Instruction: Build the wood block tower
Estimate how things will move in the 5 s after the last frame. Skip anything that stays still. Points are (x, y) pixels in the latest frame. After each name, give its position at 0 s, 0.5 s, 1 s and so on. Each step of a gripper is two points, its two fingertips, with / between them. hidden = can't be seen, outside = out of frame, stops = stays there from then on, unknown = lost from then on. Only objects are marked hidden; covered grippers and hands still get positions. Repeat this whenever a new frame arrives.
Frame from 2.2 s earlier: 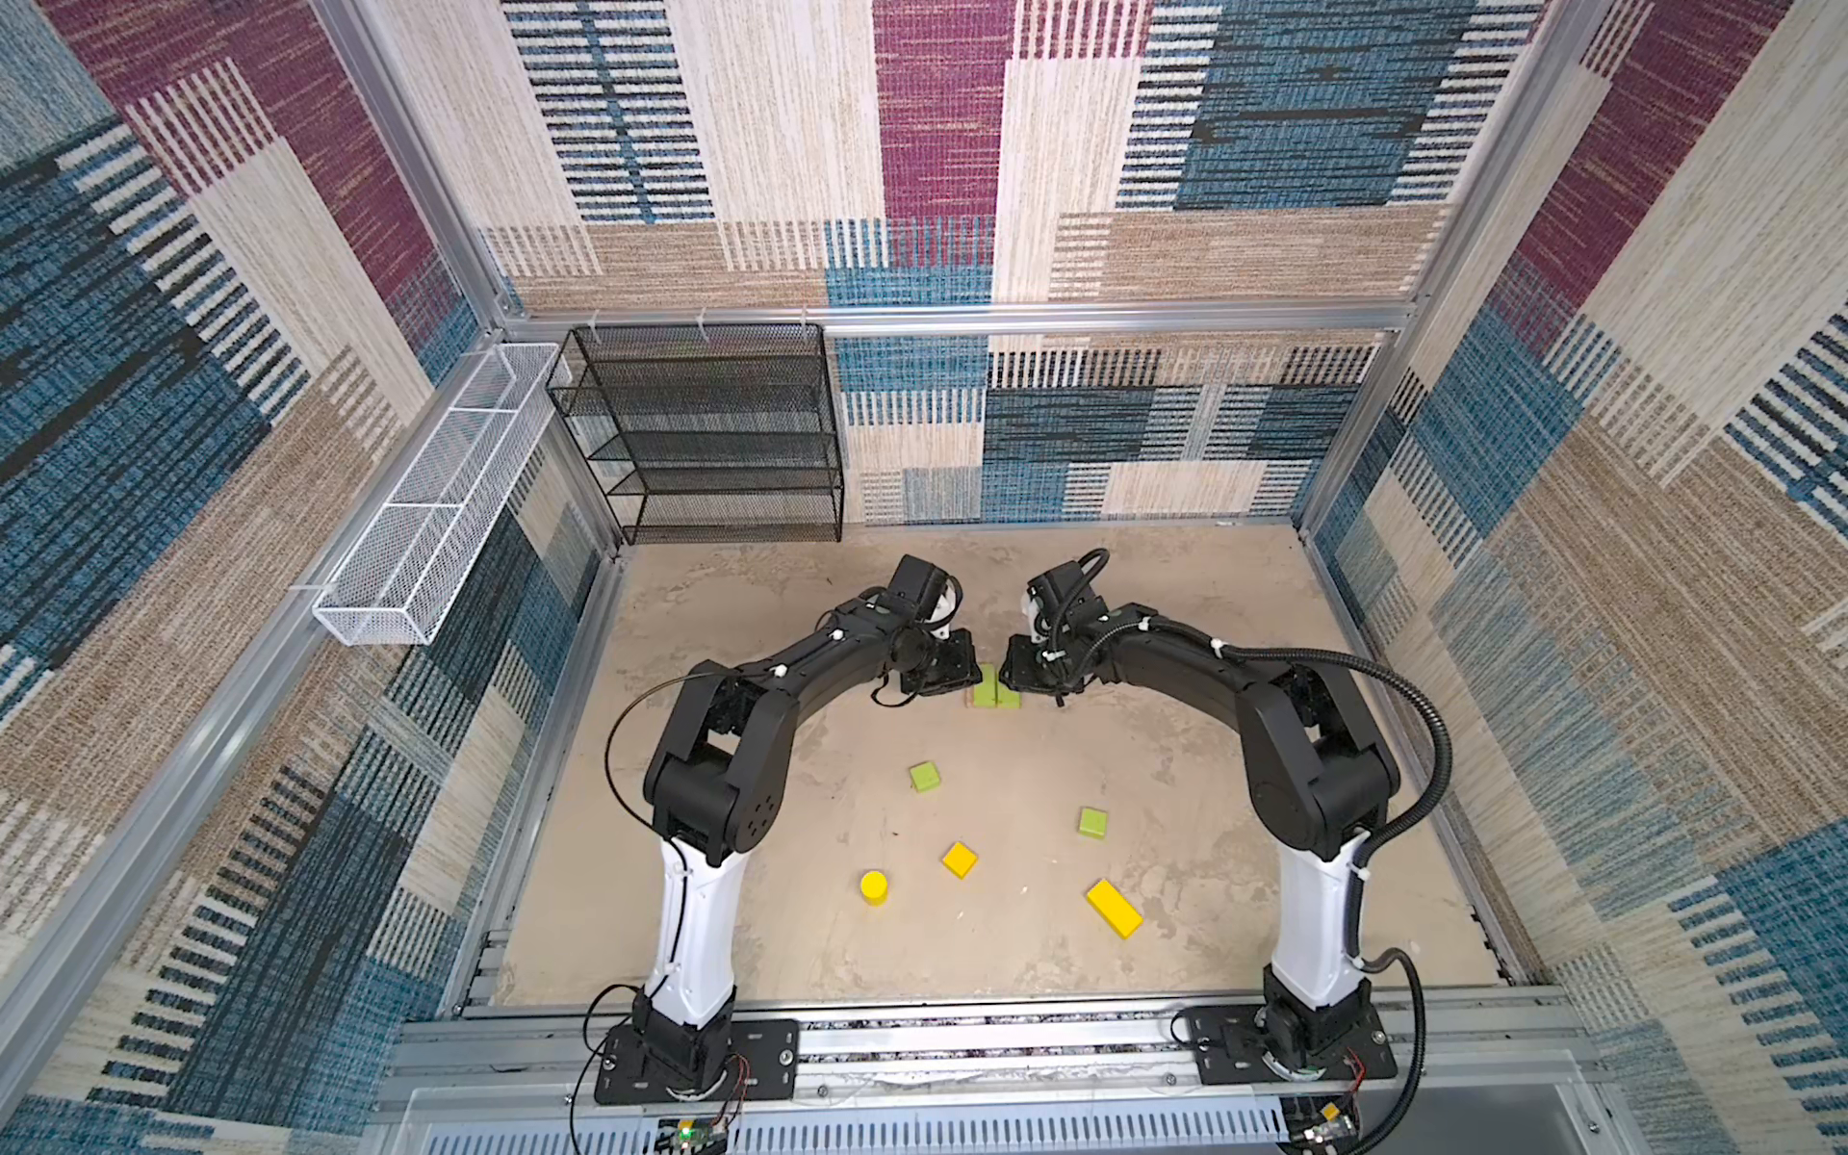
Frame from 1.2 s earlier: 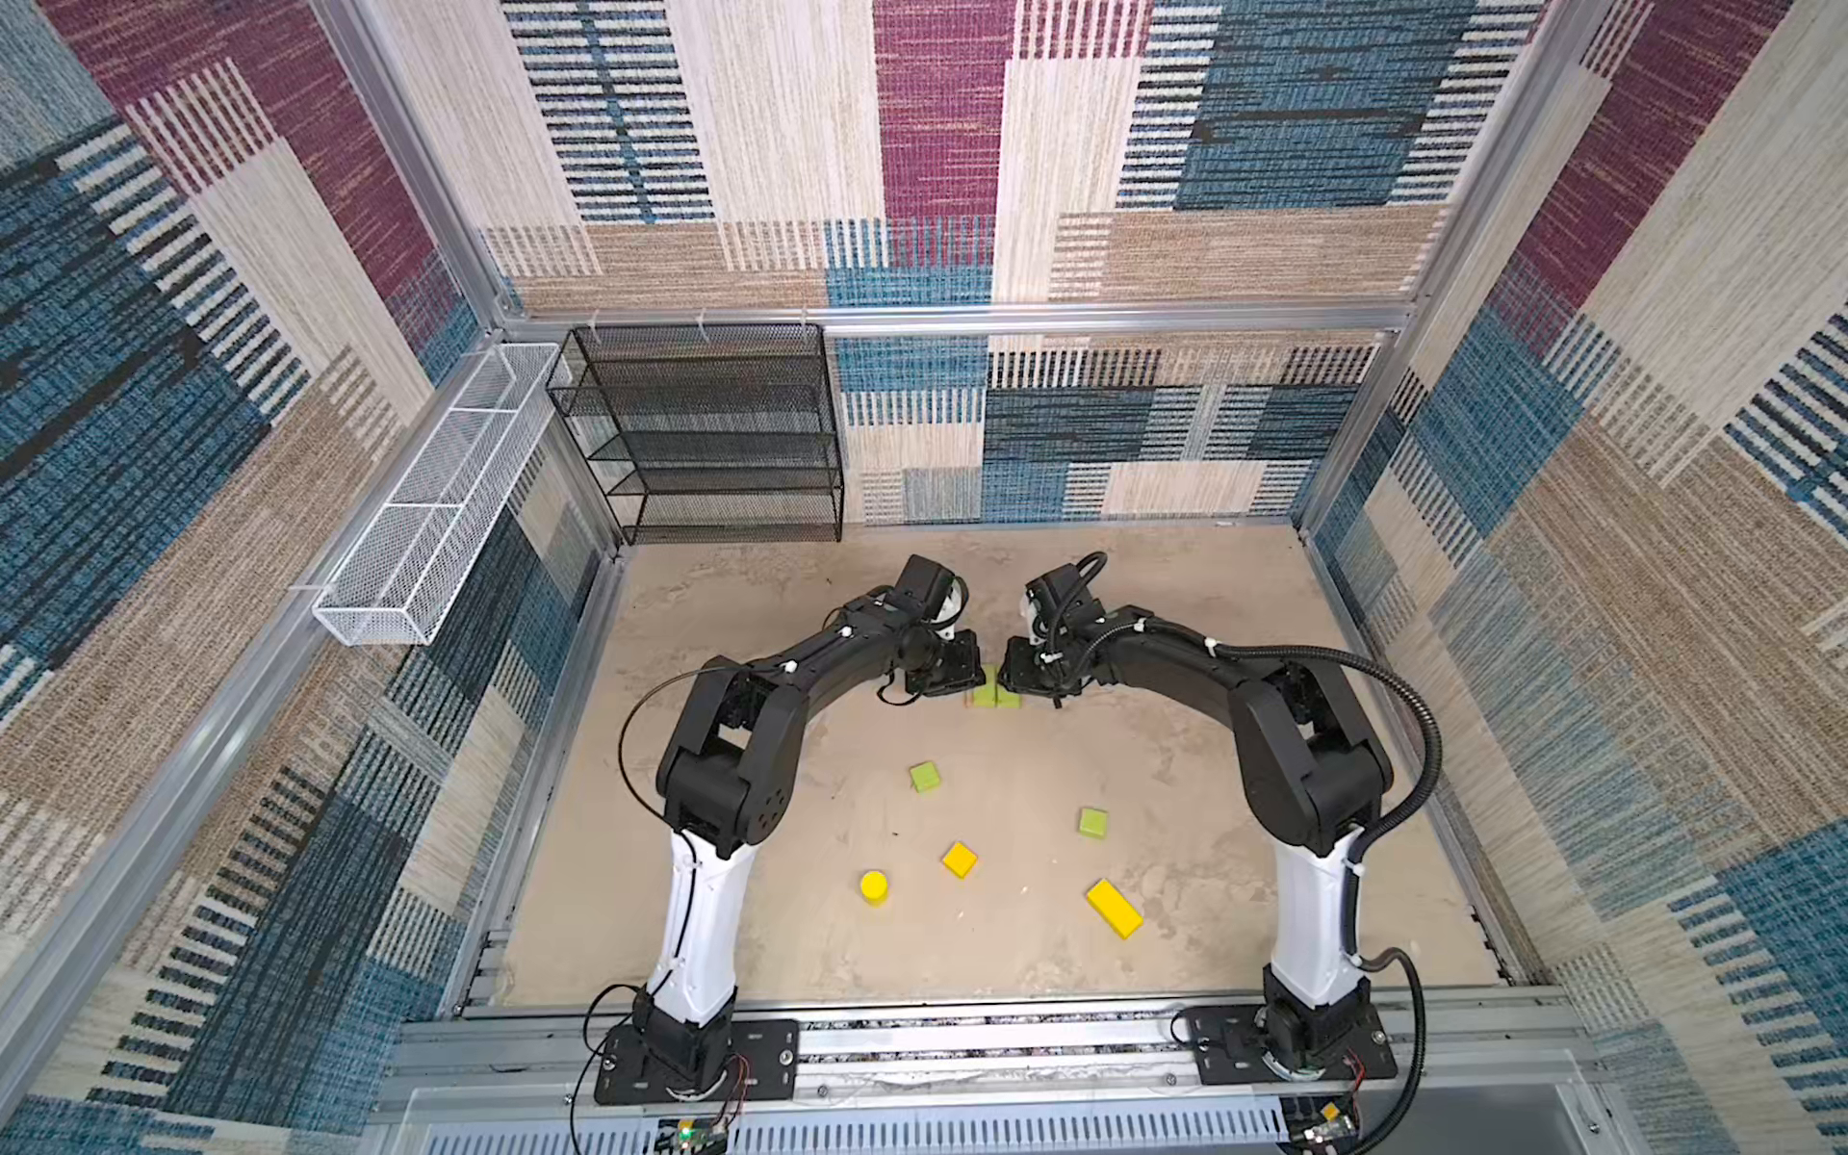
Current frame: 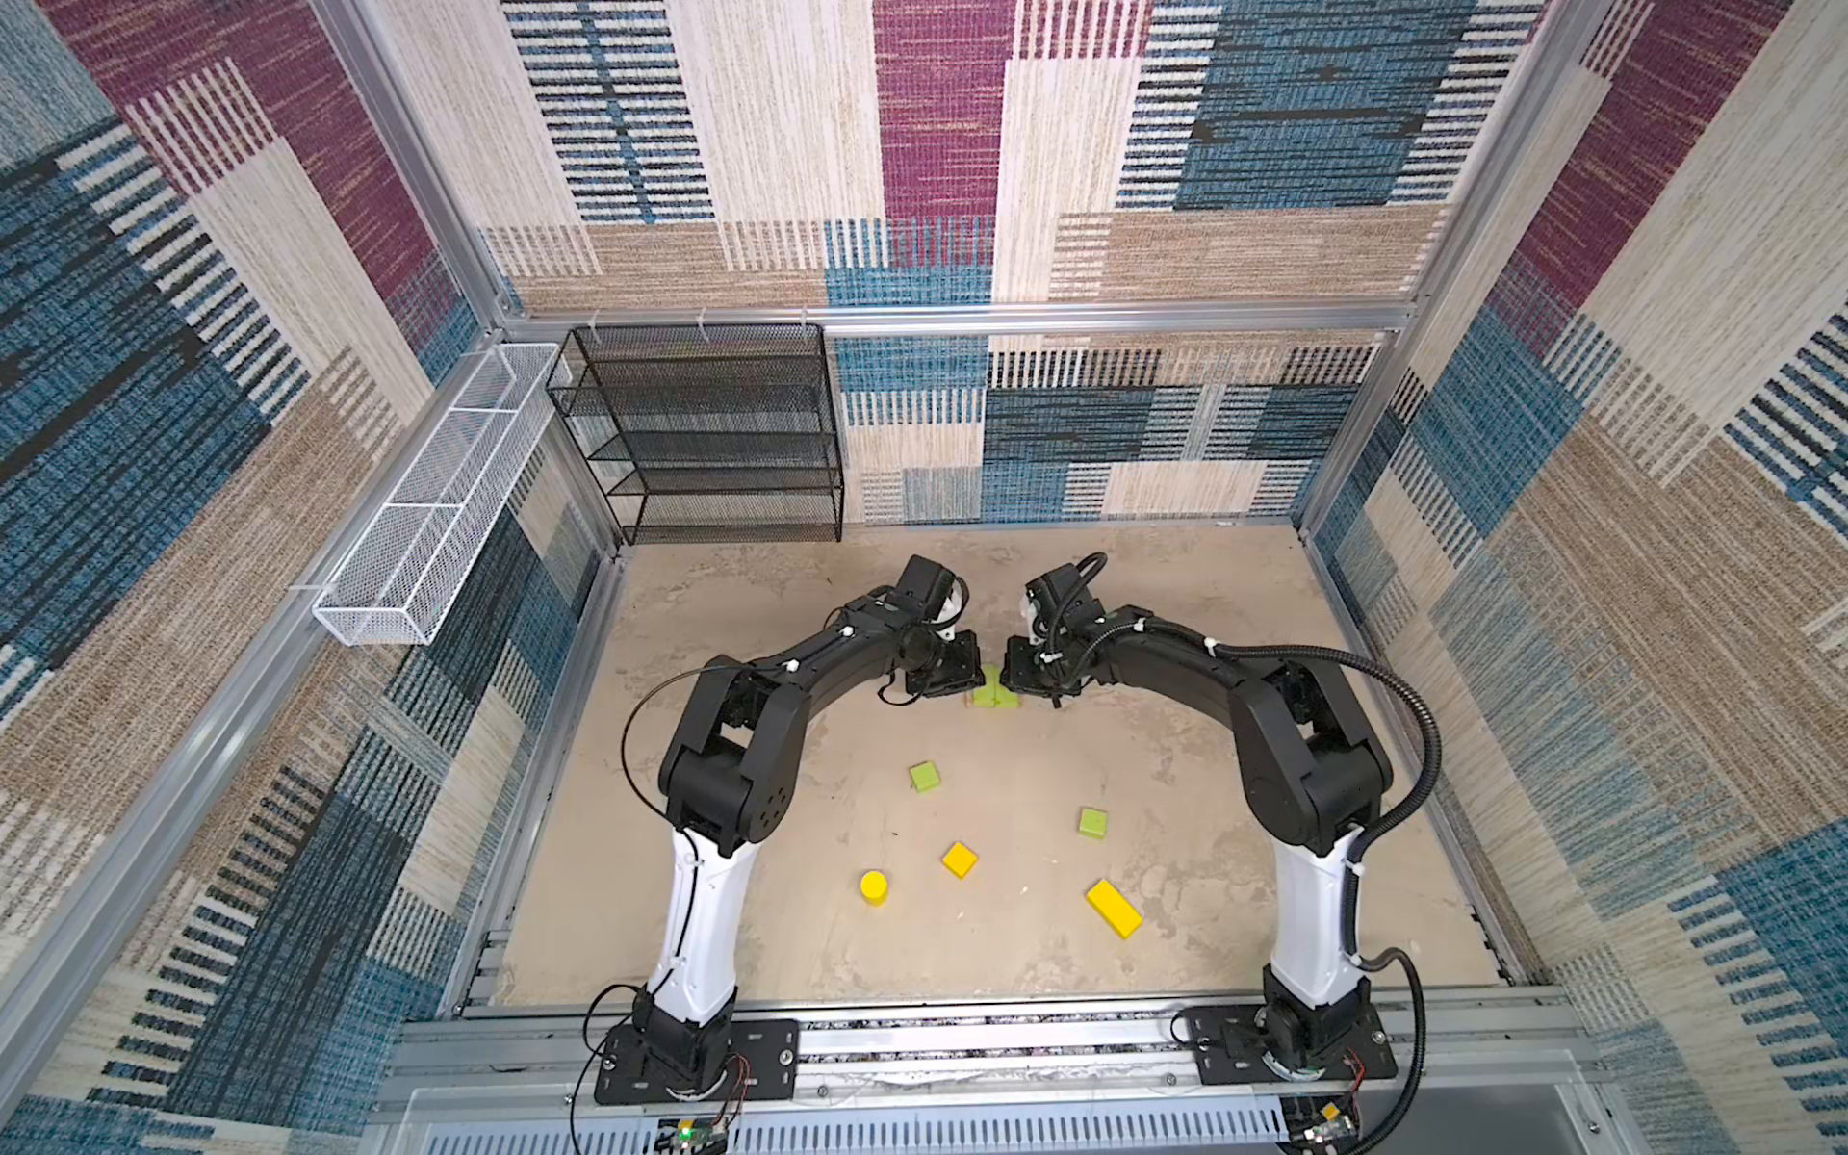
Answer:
robot's right gripper: (1000, 679)/(1016, 682) (998, 672)/(1020, 676) (1014, 701)/(1017, 701) (1016, 718)/(1018, 719) (1012, 714)/(1014, 714) (1010, 710)/(1012, 710) (1010, 706)/(1012, 706) (1018, 684)/(1024, 684) (1013, 665)/(1033, 668) stops

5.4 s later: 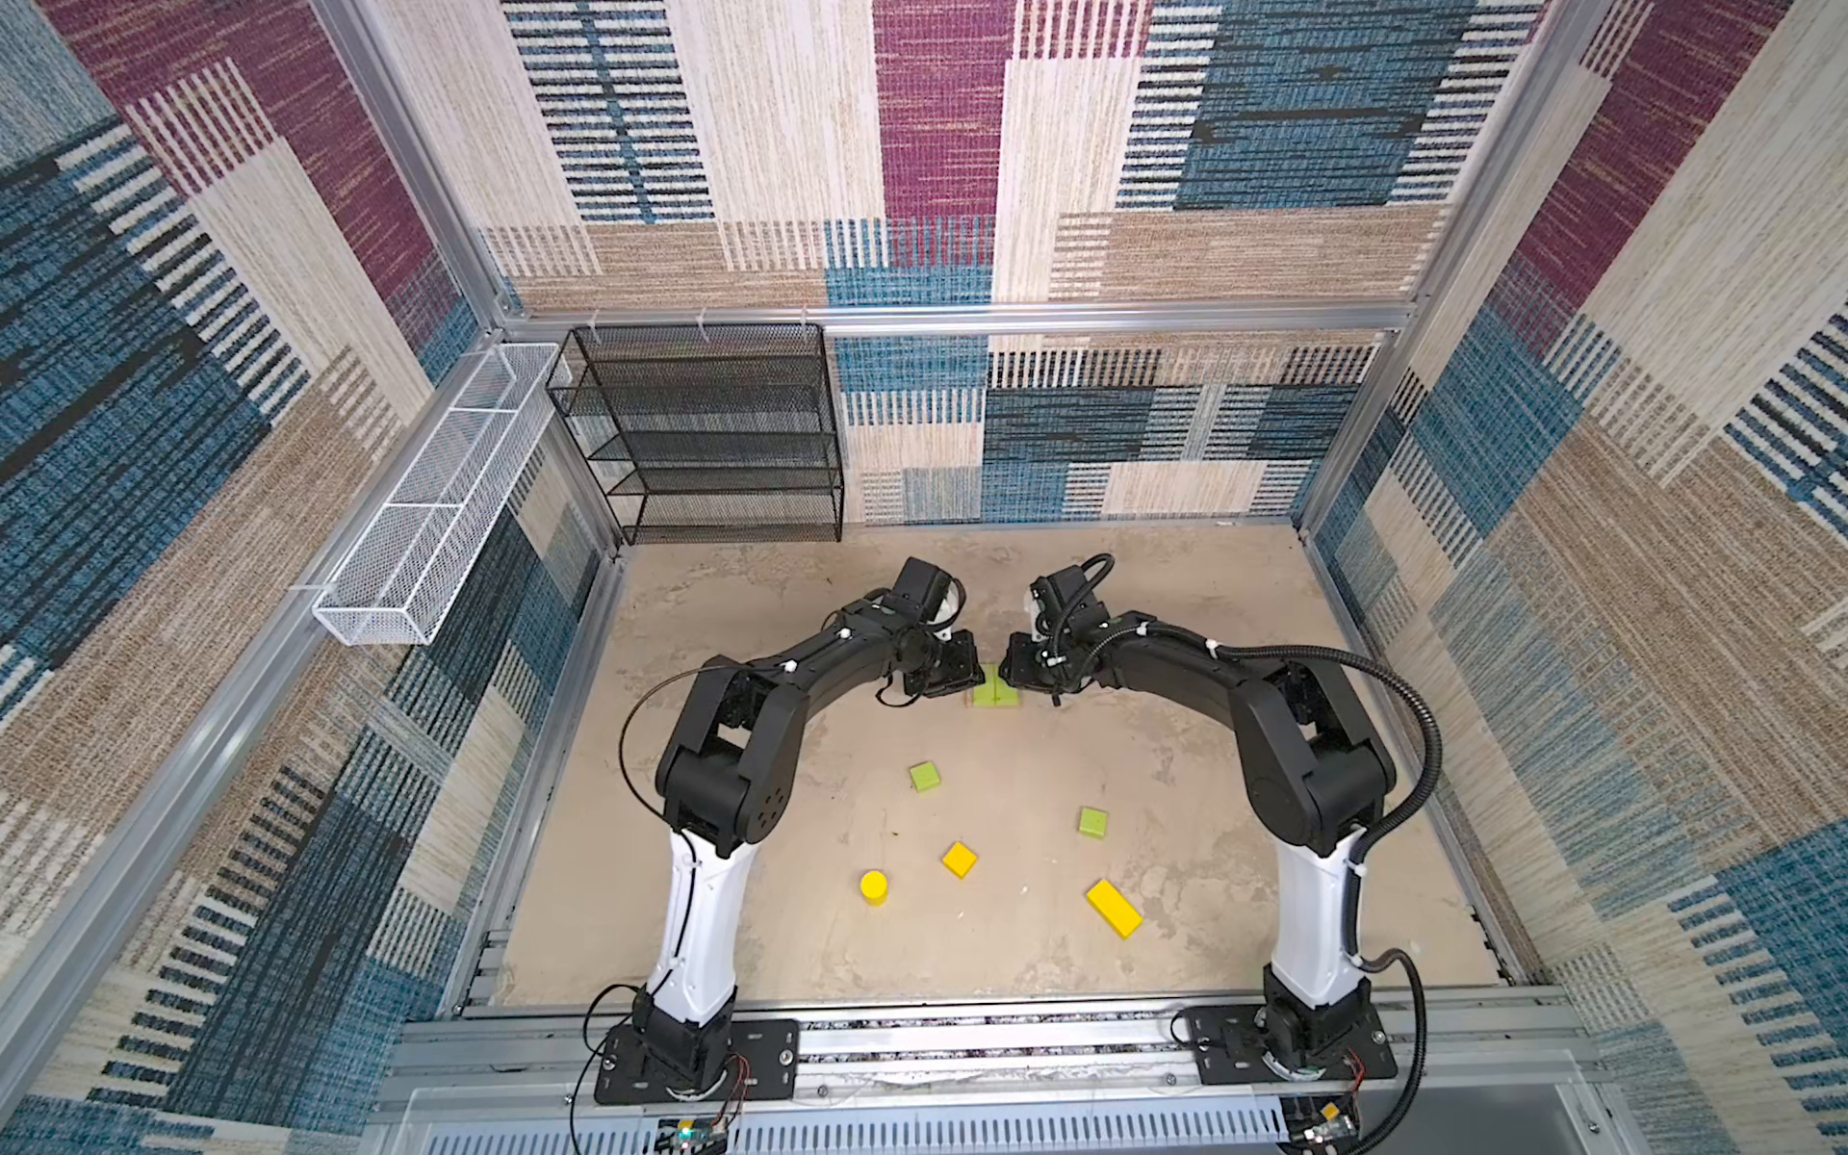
robot's left gripper: (969, 684)/(985, 679) (971, 683)/(985, 679) (971, 684)/(985, 680) (966, 673)/(983, 668) (935, 668)/(955, 664) (904, 696)/(930, 694) (882, 772)/(922, 770) (890, 773)/(934, 761) (899, 774)/(942, 759) (908, 784)/(943, 775) (906, 785)/(932, 782)
robot's right gripper: (999, 671)/(1018, 675) (1000, 674)/(1015, 677) (1002, 676)/(1017, 679) (1010, 663)/(1034, 669) (1049, 673)/(1075, 680) (1073, 691)/(1101, 698) (1089, 702)/(1121, 711) (1103, 700)/(1146, 714) stops

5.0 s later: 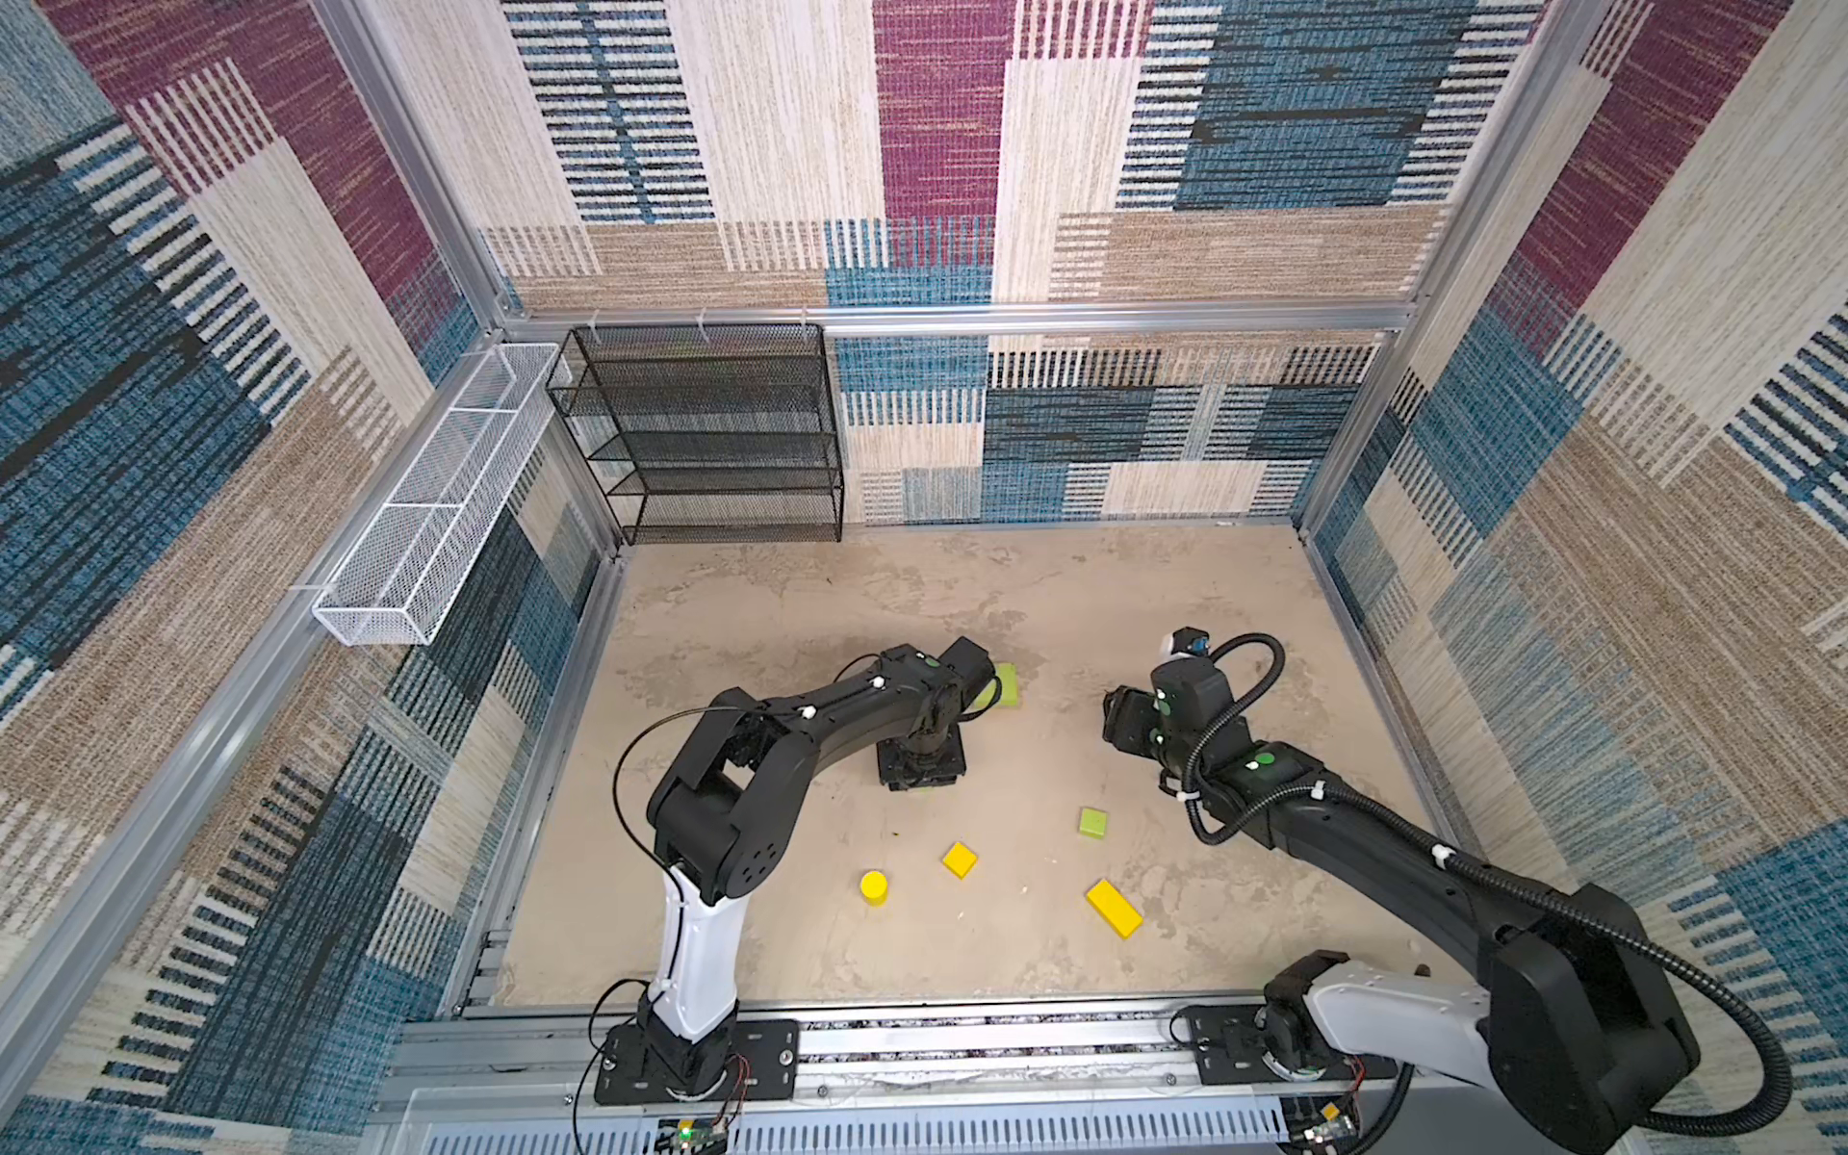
robot's left gripper: (906, 785)/(932, 782) (902, 781)/(935, 778) (904, 784)/(931, 782) (902, 781)/(930, 779) (907, 778)/(928, 776) (915, 749)/(937, 749) (941, 702)/(963, 705) (973, 667)/(994, 670) stops

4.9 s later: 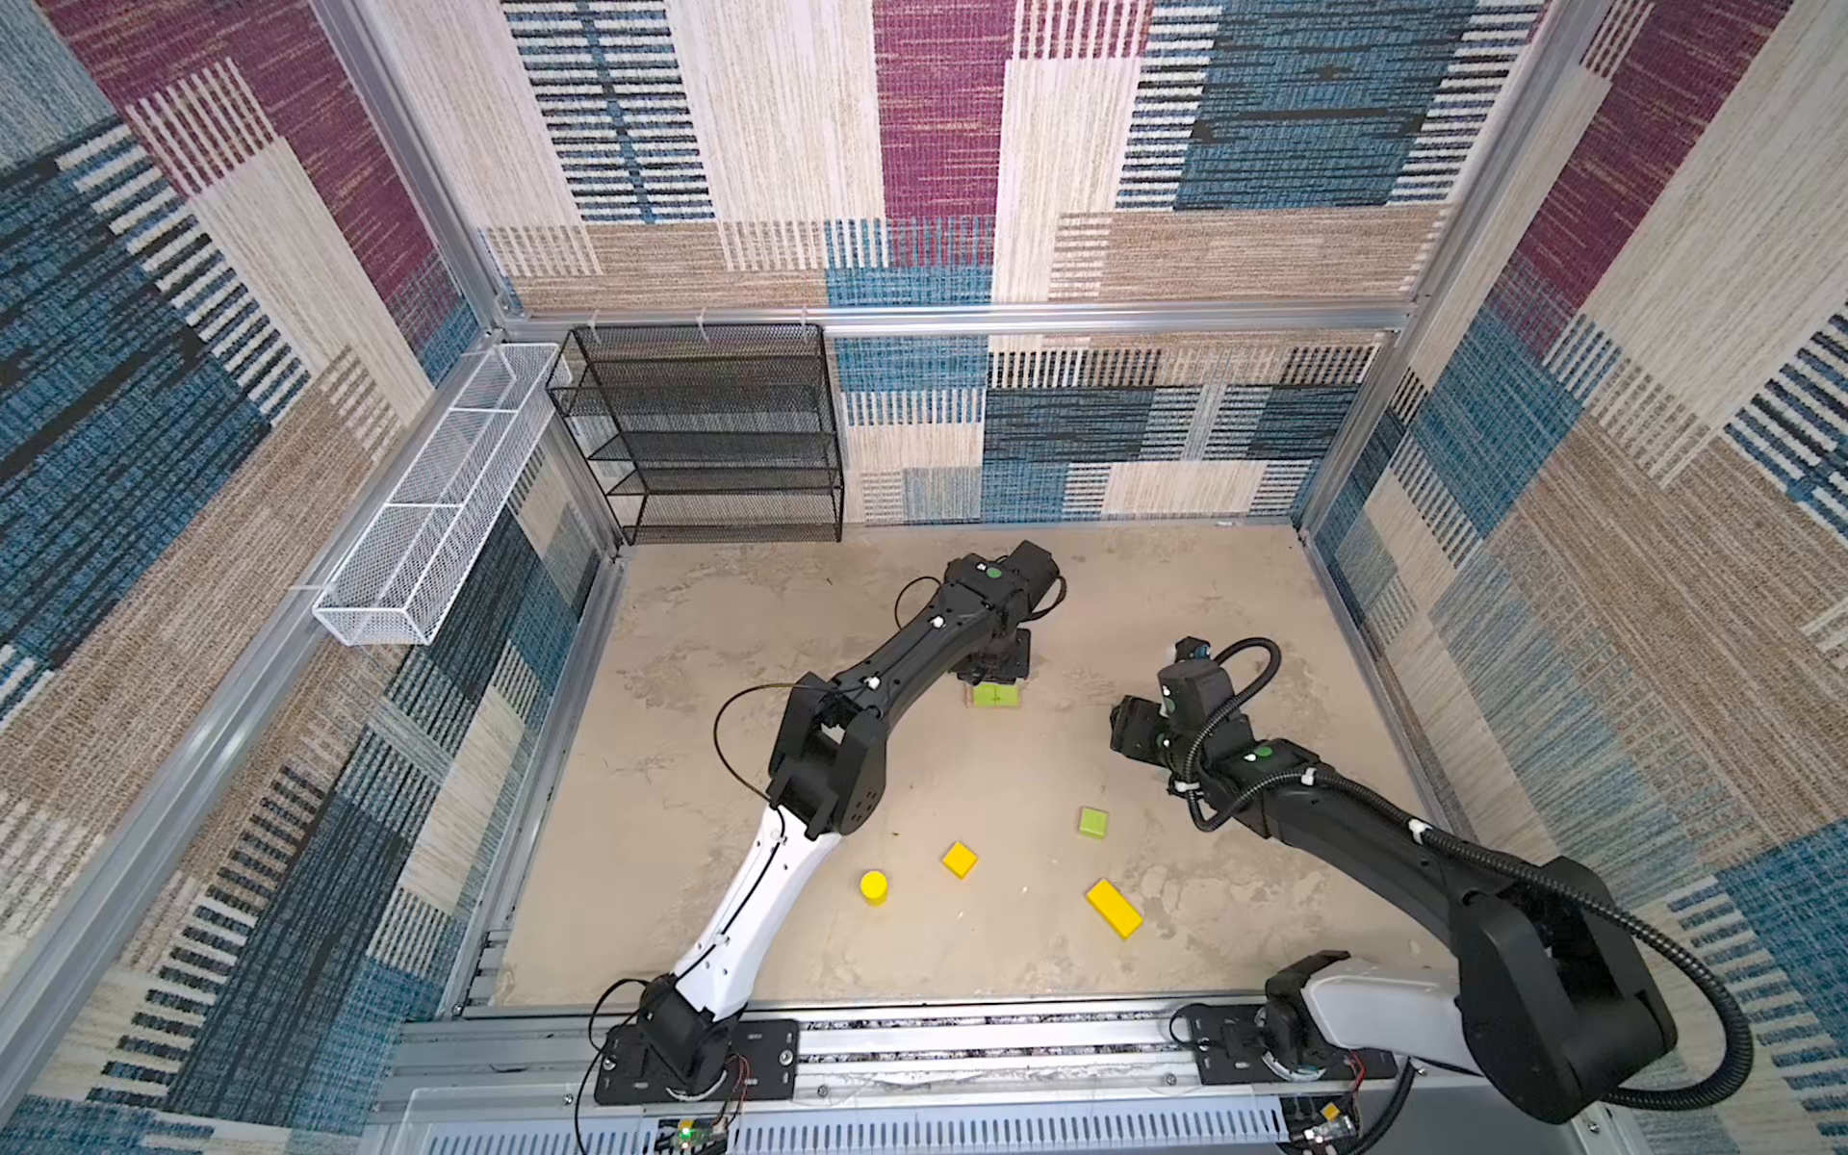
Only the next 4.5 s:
robot's left gripper: (978, 675)/(998, 677) (973, 675)/(1002, 677) (976, 675)/(1000, 676) (976, 675)/(999, 676) (973, 675)/(1002, 675) (973, 676)/(999, 676) (970, 676)/(999, 675) (967, 659)/(1008, 658) (952, 661)/(994, 660) (862, 665)/(898, 656)
robot's right gripper: (1113, 714)/(1160, 727) (1114, 714)/(1161, 727) (1114, 715)/(1161, 728) (1115, 715)/(1161, 728) (1116, 717)/(1162, 730) (1116, 716)/(1162, 730) (1116, 716)/(1162, 730) (1110, 711)/(1163, 726) (1077, 734)/(1134, 746) (1076, 796)/(1129, 810)

